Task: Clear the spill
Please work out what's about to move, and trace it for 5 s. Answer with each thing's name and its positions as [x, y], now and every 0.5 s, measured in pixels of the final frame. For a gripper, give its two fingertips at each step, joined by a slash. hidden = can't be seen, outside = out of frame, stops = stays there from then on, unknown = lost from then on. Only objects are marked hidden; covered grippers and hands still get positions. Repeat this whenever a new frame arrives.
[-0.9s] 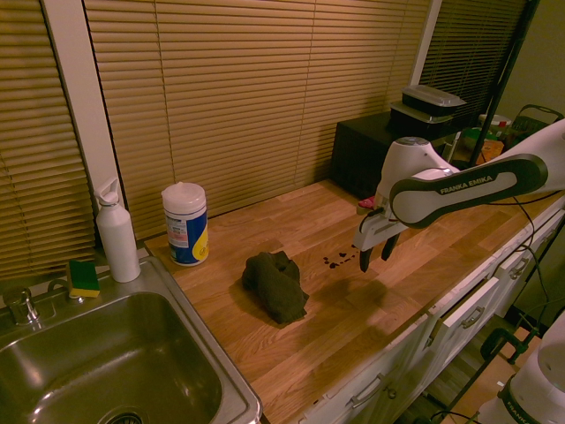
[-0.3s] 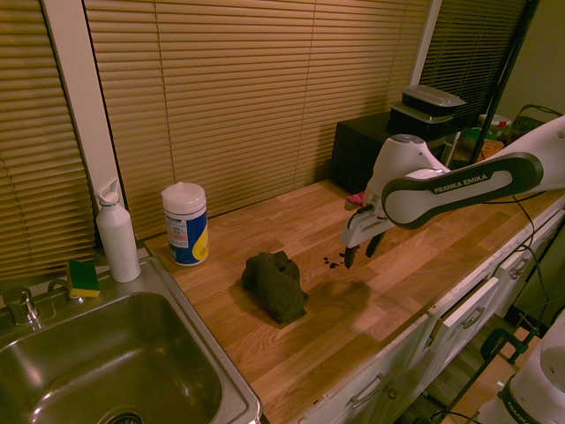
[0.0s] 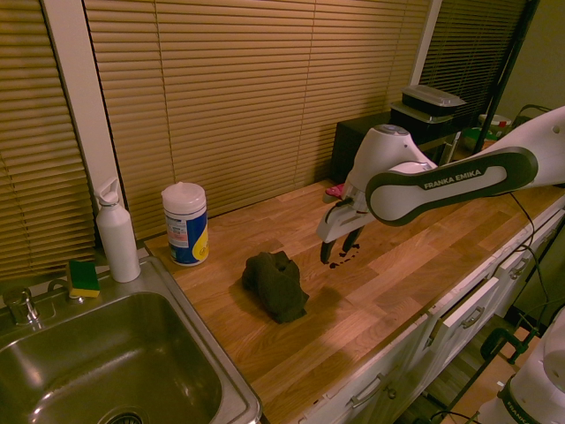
dark green cloth: [275, 285] [275, 285] [275, 285] [275, 285] [275, 285] [283, 285] [299, 276] [320, 265] [342, 253] [362, 243] [365, 242]
gripper: [341, 253]/[321, 264] [289, 265]/[266, 277] [274, 271]/[248, 284] [275, 278]/[248, 291] [275, 277]/[257, 287] [275, 280]/[265, 284] [299, 271]/[296, 272] [319, 261]/[316, 262] [343, 251]/[340, 252] [366, 240]/[363, 241] [365, 241]/[362, 241]

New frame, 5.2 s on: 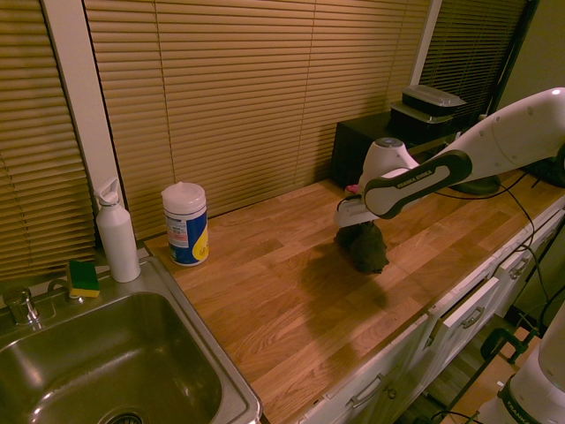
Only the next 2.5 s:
dark green cloth: [363, 243] [339, 257] [317, 269] [305, 276] [292, 282] [282, 287]
gripper: [357, 244]/[354, 245] [330, 256]/[327, 257] [301, 271]/[298, 273] [274, 284]/[271, 286] [267, 287]/[264, 289] [268, 286]/[256, 293]

